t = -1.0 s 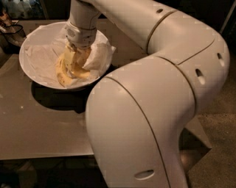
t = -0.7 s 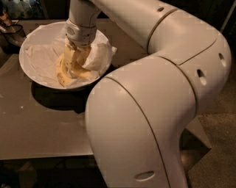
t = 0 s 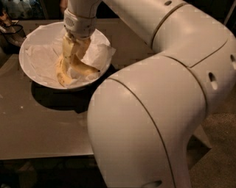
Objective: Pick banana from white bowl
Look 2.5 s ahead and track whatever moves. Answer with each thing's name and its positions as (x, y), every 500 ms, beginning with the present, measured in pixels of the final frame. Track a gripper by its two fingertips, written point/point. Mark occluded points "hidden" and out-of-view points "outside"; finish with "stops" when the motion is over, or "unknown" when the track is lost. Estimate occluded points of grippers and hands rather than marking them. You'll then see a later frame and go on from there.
yellow banana: (82, 66) (79, 61) (75, 60) (72, 61) (70, 64) (67, 73)
robot gripper: (69, 64)/(78, 59) (65, 58)/(75, 53) (62, 56)/(71, 51) (59, 57)/(69, 52) (56, 59)/(66, 55) (53, 67)/(64, 62)

